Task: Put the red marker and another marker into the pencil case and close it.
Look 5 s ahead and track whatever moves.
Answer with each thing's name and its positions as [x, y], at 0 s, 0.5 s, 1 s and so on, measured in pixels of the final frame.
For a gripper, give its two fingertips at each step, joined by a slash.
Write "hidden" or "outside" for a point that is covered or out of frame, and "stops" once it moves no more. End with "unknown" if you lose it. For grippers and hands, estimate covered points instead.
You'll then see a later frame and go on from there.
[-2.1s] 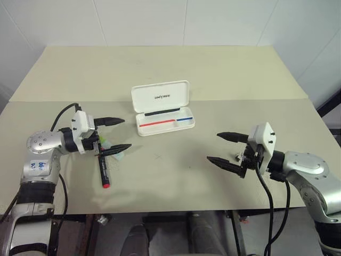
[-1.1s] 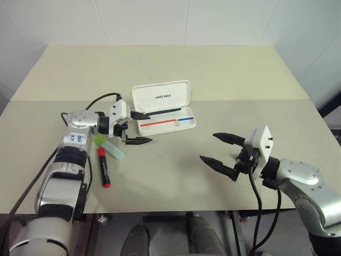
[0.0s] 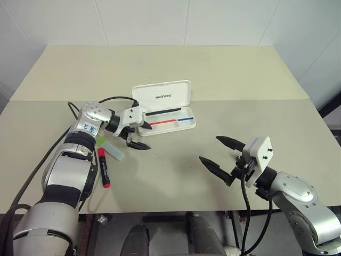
white pencil case: [163, 108] [166, 108] [175, 117] [185, 131] [187, 140] [189, 141] [188, 142] [186, 141] [186, 141] [185, 141] [183, 141]
black marker with red cap: [103, 167] [104, 167] [105, 167] [106, 166] [106, 166] [106, 166] [105, 167] [103, 167] [78, 177] [84, 175] [90, 173]
left gripper: [152, 129]/[151, 148] [152, 131]/[152, 138] [156, 141]/[157, 145] [163, 156]/[163, 160] [168, 158]/[167, 169] [173, 150]/[172, 173] [146, 138]/[155, 157] [87, 140]/[112, 139] [68, 167]/[99, 169] [77, 169]/[97, 170] [86, 167]/[95, 169]
right gripper: [216, 137]/[199, 156] [216, 137]/[200, 157] [220, 138]/[207, 160] [228, 141]/[217, 164] [231, 140]/[220, 164] [230, 139]/[220, 163] [225, 139]/[217, 163] [220, 139]/[215, 163] [221, 139]/[219, 163] [221, 138]/[218, 161] [221, 136]/[217, 159]

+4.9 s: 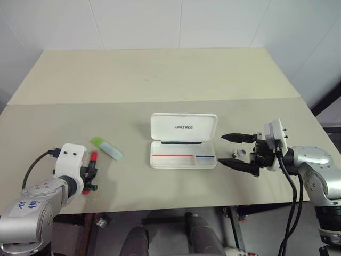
black marker with red cap: [90, 173] [109, 148] [133, 118] [179, 125] [192, 138] [194, 144] [192, 153] [192, 146] stops
green highlighter: [107, 148] [112, 145] [119, 140] [120, 139] hidden [120, 139] stops
left gripper: [86, 169]/[96, 170] [109, 143]/[115, 147] [137, 112]/[140, 119] [184, 121]/[185, 129] [200, 135]/[203, 141] [199, 141]/[201, 146] [199, 134]/[201, 154] [180, 118]/[183, 145] [136, 118]/[134, 143] [121, 127]/[114, 148] [125, 134]/[116, 153]
right gripper: [221, 137]/[217, 159] [224, 136]/[219, 159] [228, 135]/[222, 159] [233, 134]/[225, 157] [235, 137]/[225, 159] [235, 138]/[225, 160] [235, 138]/[225, 159] [234, 135]/[224, 157] [232, 134]/[223, 156] [229, 134]/[221, 156] [230, 135]/[221, 157]

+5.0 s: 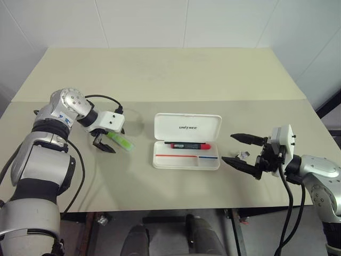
green highlighter: [119, 139] [116, 142] [124, 127] [149, 101] [177, 140] [181, 152] [181, 153] [176, 155] [174, 160] stops
left gripper: [125, 134]/[116, 153] [123, 139]/[119, 148] [129, 122]/[129, 132] [153, 94]/[154, 107] [183, 133]/[182, 146] [185, 146]/[186, 158] [184, 148]/[185, 158] [180, 149]/[180, 160] [180, 154]/[179, 166] [184, 149]/[184, 170] [190, 147]/[188, 174]
right gripper: [230, 135]/[221, 157] [231, 135]/[222, 157] [233, 134]/[224, 156] [234, 136]/[225, 159] [237, 140]/[227, 162] [238, 140]/[227, 162] [238, 141]/[226, 163] [237, 142]/[226, 164] [236, 142]/[226, 165] [238, 143]/[227, 165] [243, 143]/[234, 164]

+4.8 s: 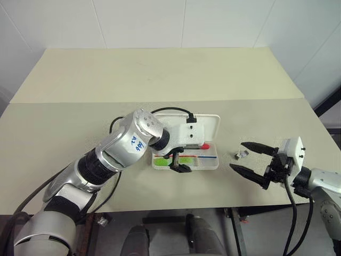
white pencil case: [185, 141] [182, 141] [183, 141] [181, 141] stops
small grey-white eraser: [241, 154] [237, 153] [239, 154] [234, 154] [229, 155] [229, 155] [230, 155] [231, 156] [231, 155] [230, 153] [222, 149]
left gripper: [192, 145]/[192, 171] [186, 151]/[182, 179] [166, 147]/[161, 176] [159, 144]/[154, 173] [153, 140]/[147, 170] [151, 140]/[147, 170] [150, 141]/[147, 171] [149, 142]/[147, 172] [149, 141]/[147, 172] [149, 142]/[147, 173] [145, 142]/[141, 174]
right gripper: [240, 143]/[229, 164] [246, 142]/[241, 164] [239, 141]/[239, 161] [237, 145]/[237, 157] [235, 149]/[235, 153] [231, 148]/[233, 154] [225, 145]/[230, 158] [220, 142]/[227, 161] [224, 147]/[229, 160] [228, 150]/[230, 157] [221, 146]/[221, 154]

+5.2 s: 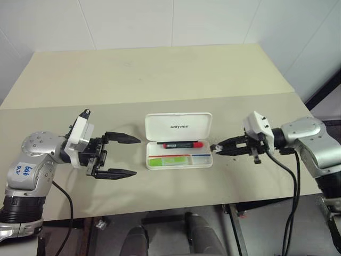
white pencil case: [178, 141] [178, 141] [178, 141] [178, 141] [178, 141] [178, 141] [179, 141] [181, 141] [183, 142] [183, 144] [184, 148]
small grey-white eraser: [216, 148] [201, 149] [197, 158] [197, 157] [197, 157] [198, 158] [200, 158] [201, 159] stops
left gripper: [141, 141]/[137, 173] [143, 139]/[140, 170] [144, 139]/[141, 170] [144, 139]/[141, 170] [145, 137]/[142, 168] [145, 137]/[142, 168] [146, 133]/[144, 163] [149, 115]/[149, 137] [155, 110]/[155, 112] [160, 116]/[160, 118] [165, 124]/[165, 127]
right gripper: [216, 145]/[215, 153] [201, 146]/[200, 155] [198, 155]/[197, 163] [198, 149]/[198, 173] [190, 144]/[190, 171] [195, 154]/[197, 180] [198, 151]/[200, 175] [209, 132]/[206, 159] [227, 130]/[224, 157] [240, 131]/[240, 159] [250, 132]/[252, 162]

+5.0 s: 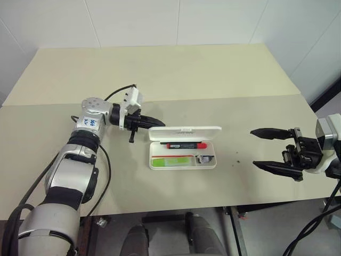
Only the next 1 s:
left gripper: [165, 124]/[165, 127] [169, 139]/[168, 141] [174, 150]/[173, 153]
right gripper: [250, 132]/[252, 162] [242, 136]/[246, 167] [236, 139]/[241, 169]

